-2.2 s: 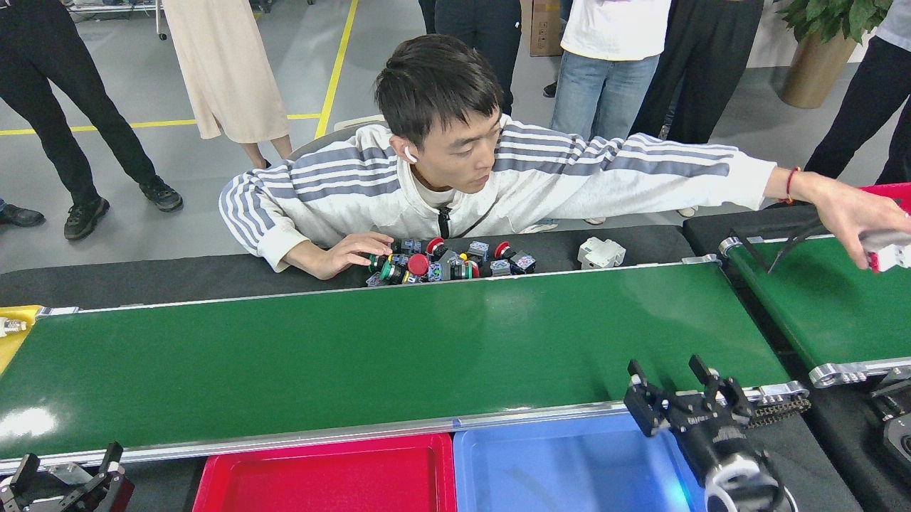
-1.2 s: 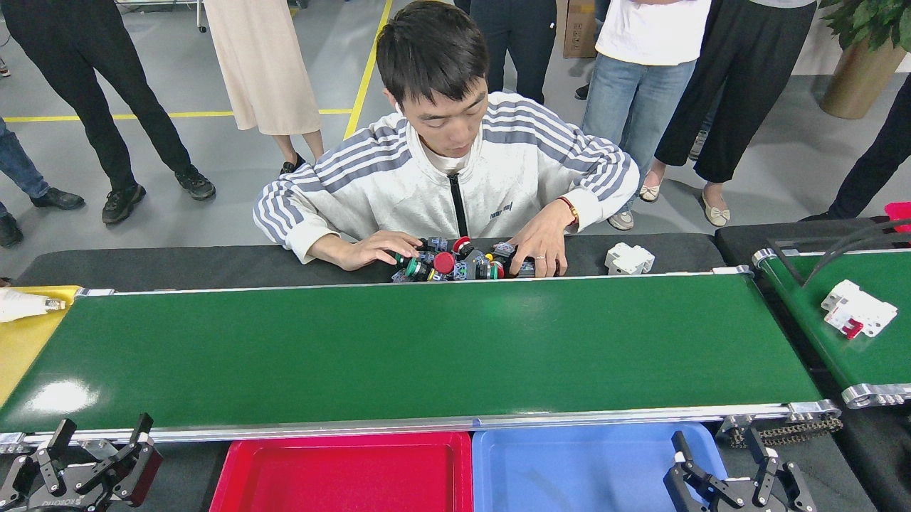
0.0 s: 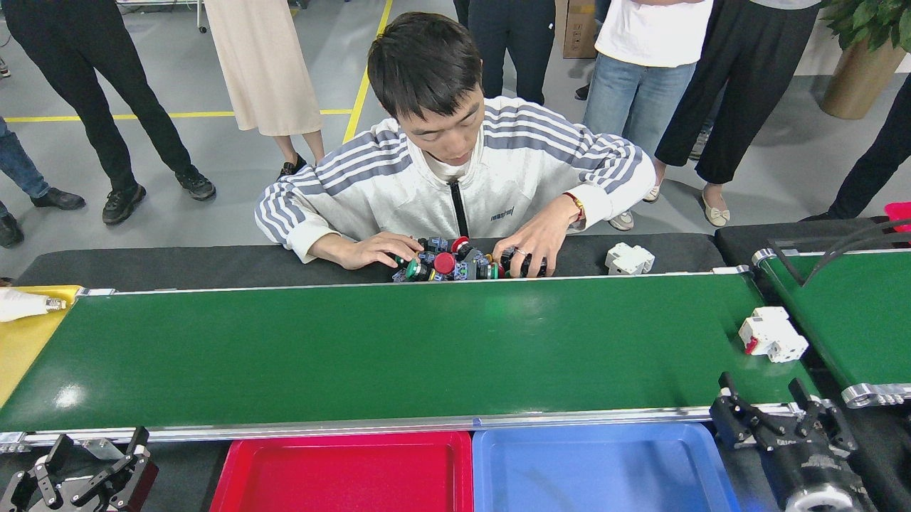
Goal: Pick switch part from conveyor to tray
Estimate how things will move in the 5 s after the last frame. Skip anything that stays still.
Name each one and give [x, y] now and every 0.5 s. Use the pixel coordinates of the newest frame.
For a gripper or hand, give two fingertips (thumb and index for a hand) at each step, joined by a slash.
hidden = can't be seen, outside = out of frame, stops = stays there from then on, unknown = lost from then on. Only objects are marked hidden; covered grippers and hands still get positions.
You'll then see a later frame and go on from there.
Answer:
white circuit breaker: [773, 334] [746, 338] [720, 336] [700, 333] [686, 383] [676, 481] [662, 492] stops
red push-button switch: [535, 260] [522, 259] [693, 255] [878, 325] [833, 334] [765, 351] [730, 357] [702, 357] [615, 372] [475, 402] hidden
red push-button switch: [507, 260] [505, 256] [694, 249] [902, 302] [900, 299] [874, 303] [846, 310] [800, 324] [741, 342] [711, 345] [683, 346]
green push-button switch: [524, 266] [522, 266] [598, 232] hidden hidden hidden hidden [877, 332] [821, 334] [761, 337] [735, 338]
yellow push-button switch: [478, 260] [478, 260] [482, 260] [484, 260] [481, 260] [474, 259] [478, 256] [622, 253] [870, 277] [881, 325] [824, 331]
red push-button switch: [443, 267] [444, 267] [447, 267] [448, 267] [445, 267] [446, 264] [468, 256] [626, 251] [875, 255] hidden [877, 334]
green push-button switch: [484, 270] [483, 270] [485, 272] [487, 272] [484, 272] [479, 271] [487, 266] [644, 253] [901, 262] [903, 301] [876, 305]
red push-button switch: [424, 259] [426, 259] [428, 258] [429, 257] [426, 257] [424, 258] [427, 259] [432, 263] [439, 269] stops
hand on the left: [399, 243]/[423, 247] [401, 243]/[424, 249] [401, 243]/[423, 245] [396, 243]/[417, 245] [393, 244]/[414, 249] [400, 242]/[421, 245] [404, 240]/[425, 241] [395, 239]/[416, 241] [383, 237]/[401, 239] [385, 236]/[407, 235] [388, 232]/[414, 221]
hand on the right: [494, 257]/[514, 276] [498, 265]/[511, 276] [674, 240]/[690, 252] [872, 296]/[904, 297] [749, 267]/[770, 270] [488, 226]/[502, 249] [463, 246]/[476, 273] [602, 259]/[638, 260] [842, 270]/[903, 244] [727, 261]/[758, 253] [440, 238]/[453, 261]
robot's right gripper: [794, 385]/[728, 379] [792, 366]/[729, 361] [751, 347]/[693, 346] [695, 332]/[686, 333] [696, 379]/[679, 381] [733, 431]/[672, 434] [761, 404]/[695, 397] [725, 357]/[689, 353] [668, 348]/[661, 348] [447, 434]/[414, 491] [608, 371]/[555, 386]

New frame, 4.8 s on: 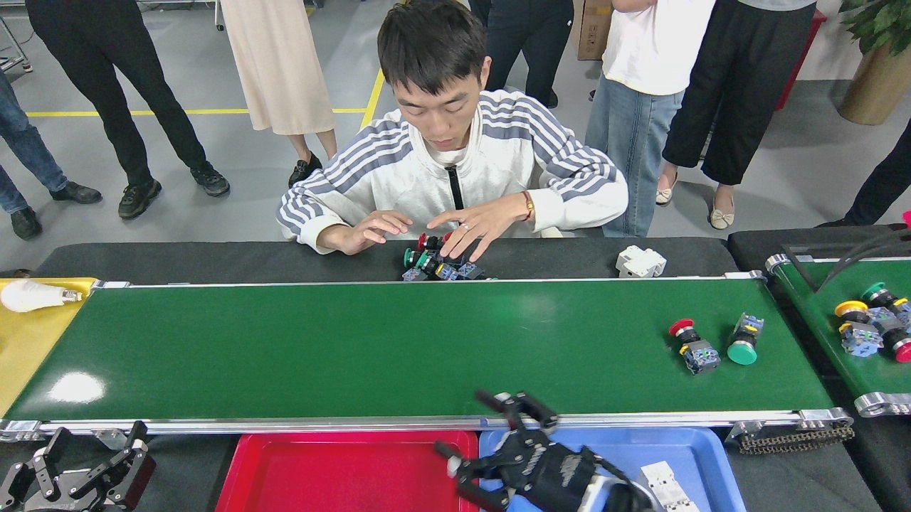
white circuit breaker: [668, 492] [662, 491] [665, 493] [669, 495] [671, 495] [674, 496] [677, 497] [695, 499] [704, 501] stops
white circuit breaker: [641, 262] [641, 262] [643, 263] [648, 265] [651, 265] [653, 266] [650, 265] [660, 266] [666, 268] stops
red push-button switch: [693, 346] [664, 347] [633, 348] [609, 345] hidden hidden hidden hidden hidden hidden hidden
green push-button switch: [744, 338] [716, 338] [687, 341] [661, 337] [635, 335] [605, 337] [573, 337] [544, 337] [514, 335] [470, 352] [413, 392]
yellow push-button switch: [856, 327] [763, 338] [731, 341] [704, 344] [677, 344] [646, 344] [613, 344] [584, 346] [548, 338] [504, 341] [459, 366]
red push-button switch: [893, 334] [848, 334] [770, 358] [739, 362] [709, 363] [679, 364] [645, 363] [615, 364] [579, 350] [538, 346] [498, 366]
green push-button switch: [888, 304] [853, 306] [826, 317] [796, 346] [775, 358] [746, 360] [712, 359] [683, 361] [655, 361] [627, 361] [596, 361]
red push-button switch: [450, 252] [455, 253] [462, 257] [496, 263] [518, 263] [554, 261] [619, 239] [883, 276] hidden [841, 341] [753, 360]
green push-button switch: [463, 270] [467, 270] [477, 270] [457, 257] [489, 256] [557, 263] [624, 236] [890, 283] hidden [867, 317] [804, 329]
red push-button switch: [430, 245] [434, 245] [438, 243] [444, 244] [469, 248] [522, 255] [589, 263] [613, 276] [619, 277] [606, 274] [569, 267]
red push-button switch: [444, 269] [445, 267] [443, 263] [441, 257] [441, 257] [442, 257] [442, 257] [446, 257] [450, 259] [465, 257] [489, 252]
green push-button switch: [423, 260] [423, 260] [426, 259] [427, 258] [429, 259] [431, 259] [429, 259] [434, 261] [440, 263] [458, 263] [485, 258]
green push-button switch: [417, 272] [417, 272] [420, 272] [424, 272] [426, 272] [428, 272] [426, 272] [431, 272] [436, 272] [448, 271] [465, 270]
hand on the left: [387, 232]/[413, 222] [389, 232]/[415, 221] [396, 233]/[421, 225] [409, 236]/[434, 234] [444, 233]/[465, 228] [487, 225]/[501, 212] [445, 228]/[459, 222] [442, 229]/[456, 225] [441, 238]/[457, 243] [456, 240]/[466, 256] [493, 235]/[489, 264]
hand on the right: [428, 225]/[443, 253] [461, 262]/[474, 277] [441, 255]/[453, 279] [460, 264]/[477, 274] [490, 246]/[510, 271] [515, 226]/[545, 269] [597, 222]/[617, 241] [859, 286]/[901, 294] [748, 288]/[762, 310] [589, 255]/[603, 280] [554, 260]/[569, 275]
robot's left gripper: [69, 432]/[140, 427] [81, 432]/[149, 430] [84, 433]/[152, 432] [84, 434]/[152, 433] [82, 434]/[150, 433] [79, 435]/[148, 434] [78, 436]/[147, 435] [79, 437]/[147, 435] [75, 432]/[144, 431] [81, 405]/[148, 405] [89, 405]/[154, 405]
robot's right gripper: [478, 396]/[439, 443] [709, 394]/[647, 388] [684, 374]/[624, 370] [627, 348]/[619, 348] [501, 379]/[460, 413] [470, 429]/[430, 477] [709, 440]/[648, 437] [651, 389]/[594, 395] [579, 352]/[527, 364] [538, 335]/[534, 336] [506, 355]/[505, 355]

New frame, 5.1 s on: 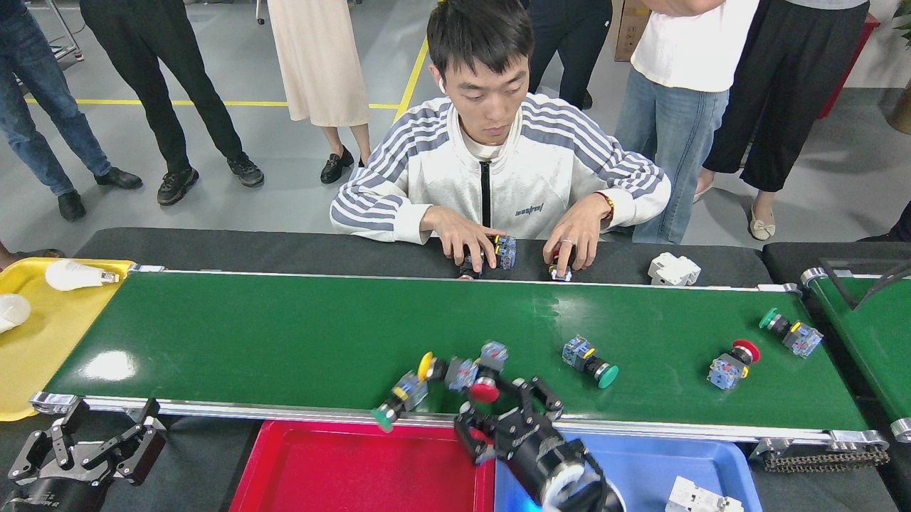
white circuit breaker: [703, 502] [704, 502] [702, 500] [707, 499] [709, 490] [702, 486] [699, 484] [703, 488] [708, 493] [705, 490] [693, 482]
white circuit breaker: [673, 270] [673, 270] [685, 261] [749, 284] [778, 347] [735, 342] [697, 339] [674, 343] [655, 346] [611, 379] [568, 454]
yellow push-button switch: [448, 371] [293, 489] [280, 497] [283, 495] [279, 495] hidden [272, 499] [277, 498] [283, 496] [278, 496] hidden
red push-button switch: [488, 371] [338, 459] [324, 466] [327, 464] [323, 465] [318, 466] [315, 468] [322, 465] [329, 462] [323, 464] [310, 468]
green push-button switch: [589, 361] [557, 360] [516, 358] [487, 356] [453, 356] [412, 352] [387, 358] [372, 439] [352, 496] [331, 501] [319, 505]
red push-button switch: [733, 364] [701, 365] [657, 361] [631, 360] [603, 354] [480, 430] [383, 491] [374, 501] [384, 499] [379, 499] [367, 502]
green push-button switch: [790, 331] [767, 329] [728, 322] [702, 323] [666, 319] [626, 315] [590, 314] [568, 317] [548, 319] [511, 317] [464, 316]
red push-button switch: [561, 266] [709, 312] [678, 311] [652, 311] [618, 308] [579, 306] [544, 306] [523, 307] [503, 307] [467, 307] [421, 308]
red push-button switch: [494, 250] [494, 249] [485, 246] [487, 246] [482, 246] [500, 249] [507, 262] [538, 270] [601, 254] [666, 280] [671, 323]
green push-button switch: [491, 257] [490, 257] [482, 256] [484, 256] [479, 255] [497, 254] [517, 261] [558, 268] [622, 257] [717, 280] [739, 359]
green push-button switch: [468, 270] [470, 269] [464, 269] [467, 269] [464, 269] [458, 270] [474, 264] [539, 264] [617, 254] [722, 278] [769, 334]
hand on the left: [501, 233]/[494, 266] [492, 235]/[490, 267] [481, 235]/[483, 264] [483, 235]/[485, 263] [478, 236]/[482, 262] [465, 252]/[479, 265] [453, 256]/[468, 258] [462, 255]/[476, 254] [473, 256]/[488, 255] [466, 255]/[481, 255] [448, 255]/[463, 255]
hand on the right: [547, 262]/[561, 274] [670, 289]/[688, 301] [615, 245]/[645, 257] [723, 271]/[769, 278] [679, 268]/[709, 283] [529, 243]/[538, 257] [477, 241]/[479, 266] [505, 259]/[522, 275] [570, 256]/[595, 264] [660, 260]/[698, 287] [717, 306]/[774, 356]
robot's left gripper: [89, 405]/[155, 405] [111, 401]/[175, 404] [117, 395]/[181, 402] [315, 364]/[361, 400] [402, 349]/[448, 383] [382, 346]/[429, 372] [388, 341]/[407, 349] [351, 416]/[392, 462] [258, 408]/[312, 429] [250, 358]/[311, 372] [317, 340]/[372, 351]
robot's right gripper: [476, 387]/[475, 388] [419, 451]/[373, 508] [712, 428]/[649, 427] [657, 363]/[597, 362] [611, 353]/[604, 354] [516, 400]/[464, 436] [489, 415]/[438, 455] [709, 420]/[645, 413] [676, 348]/[648, 345] [642, 354]/[642, 354] [586, 429]/[528, 451]

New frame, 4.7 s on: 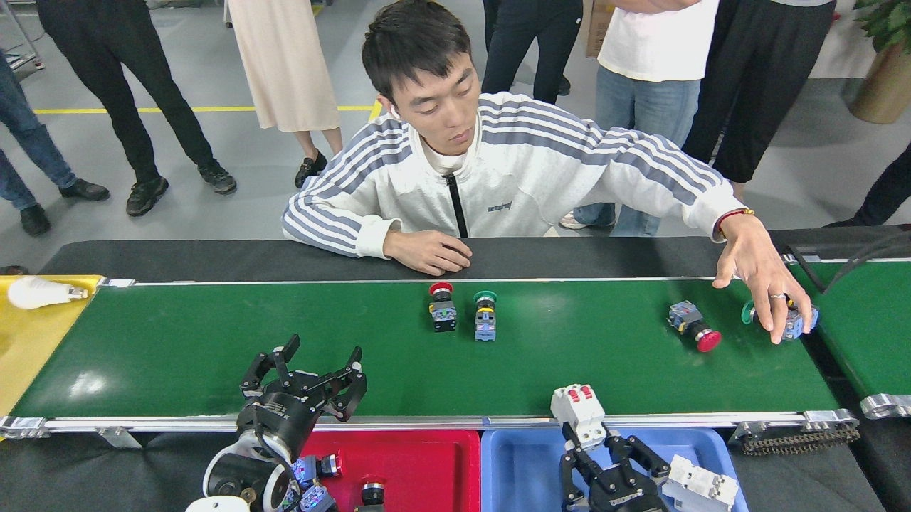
white circuit breaker: [578, 414] [562, 480] [562, 481] [562, 479] [574, 484] stops
green push-button switch: [485, 316] [445, 316] [411, 319] [386, 319] [387, 313] [372, 313] [343, 313] [309, 314] [278, 314] [249, 314] [266, 320]
red push-button switch: [441, 307] [402, 309] [369, 310] [343, 310] [359, 312] [356, 458] [360, 471] stops
red push-button switch: [693, 326] [651, 321] [618, 322] [589, 323] [574, 326] [550, 328] [520, 329] [485, 328] [452, 327] [422, 326] [393, 326]
green push-button switch: [776, 317] [709, 384] [675, 384] [646, 375] [637, 377] [531, 391] hidden hidden hidden hidden hidden
green push-button switch: [791, 317] [748, 340] [706, 317] [683, 306] [663, 320] [640, 323] [609, 324] [574, 323] [541, 321] [510, 320] [489, 357]
hand on the left: [457, 255]/[471, 255] [442, 256]/[458, 256] [440, 256]/[455, 256] [437, 255]/[453, 253] [424, 232]/[439, 239] [398, 228]/[411, 231] [359, 236]/[370, 237] [326, 238]/[337, 239] [305, 239]/[316, 240] outside outside
hand on the right: [715, 284]/[767, 329] [708, 326]/[763, 371] [649, 355]/[682, 354] [626, 201]/[639, 217] [452, 103]/[438, 111] [428, 116]/[412, 126] [458, 238]/[455, 248] [458, 235]/[456, 245] stops
robot's left gripper: [298, 339]/[355, 353] [334, 332]/[388, 343] [333, 327]/[386, 334] [340, 319]/[360, 320] [361, 327]/[366, 329] [321, 444]/[365, 486] [196, 422]/[257, 429] [224, 350]/[284, 358] [248, 327]/[302, 329] [233, 315]/[276, 311] [267, 319]/[270, 320]
robot's right gripper: [624, 418]/[565, 431] [615, 413]/[555, 426] [679, 413]/[615, 414] [679, 396]/[618, 396] [648, 380]/[644, 380] [529, 391]/[499, 408] [496, 405]/[443, 444] [666, 395]/[603, 395] [595, 326]/[540, 335] [516, 323]/[513, 323] [493, 349]/[491, 350]

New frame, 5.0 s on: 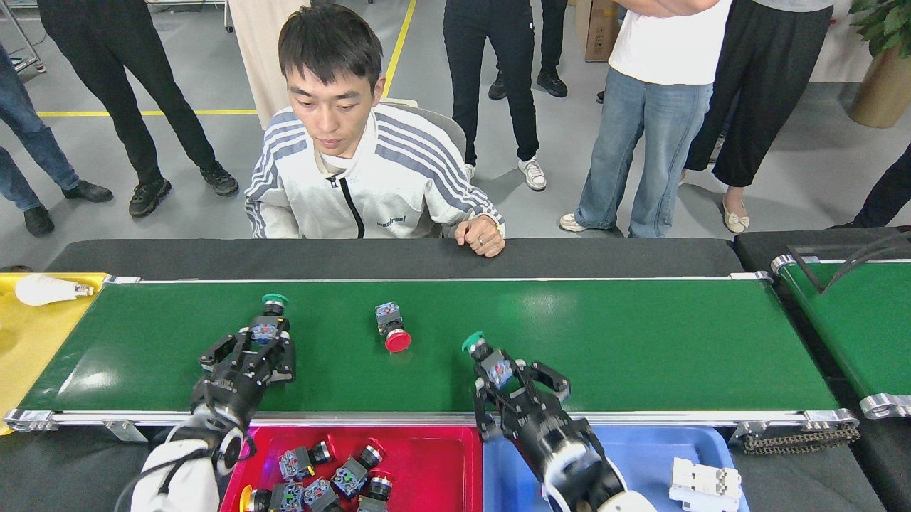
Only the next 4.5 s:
white circuit breaker: [705, 486] [707, 488] [705, 487] [703, 486] [696, 483] [673, 469] [689, 478] stops
white circuit breaker: [574, 484] [576, 485] [574, 485] [574, 485] [568, 483] [548, 476] [563, 481] stops
yellow push-button switch: [272, 499] [274, 502] [269, 503] [268, 503] [261, 506] hidden [260, 506] [261, 509] [253, 511] [252, 511]
red push-button switch: [306, 459] [305, 462] [301, 465] [300, 465] [295, 468] [275, 480] [290, 470] [294, 470] [287, 474] [286, 474]
green push-button switch: [322, 498] [322, 502] [316, 504] [315, 505] [308, 507] [292, 511] [304, 508] stops
green push-button switch: [268, 320] [348, 451] [356, 481] [356, 484] [350, 485] [331, 492] [345, 486] stops
red push-button switch: [357, 468] [357, 472] [355, 471] [354, 471] [350, 472] [330, 478] [345, 473] stops
red push-button switch: [391, 326] [363, 327] [330, 329] [295, 331] [257, 335] [209, 341] [268, 385] [310, 439] [316, 476] [315, 476]
green push-button switch: [488, 360] [434, 481] [431, 499] [431, 499] [426, 499] [409, 502] [422, 500] stops
hand on the right: [461, 230]/[460, 242] [459, 238]/[457, 251] [453, 241]/[452, 254] [451, 242]/[451, 255] [444, 242]/[444, 255] [415, 245]/[416, 258] [433, 244]/[434, 256] [442, 243]/[442, 256] [436, 244]/[436, 256] [433, 245]/[433, 257]
robot's left gripper: [273, 321]/[276, 322] [307, 415]/[352, 459] [129, 430]/[196, 435] [203, 380]/[263, 392] [243, 339]/[297, 345] [211, 350]/[218, 350] [249, 379]/[266, 382] [265, 435]/[312, 465] [88, 473]/[155, 470] [74, 464]/[144, 458]
robot's right gripper: [494, 360]/[491, 361] [450, 456]/outside [731, 403]/[667, 412] [809, 435]/[740, 434] [808, 430]/[736, 431] [754, 386]/[689, 397] [755, 387]/[689, 398] [763, 390]/[698, 396] [769, 403]/[701, 407] [757, 409]/[690, 413]

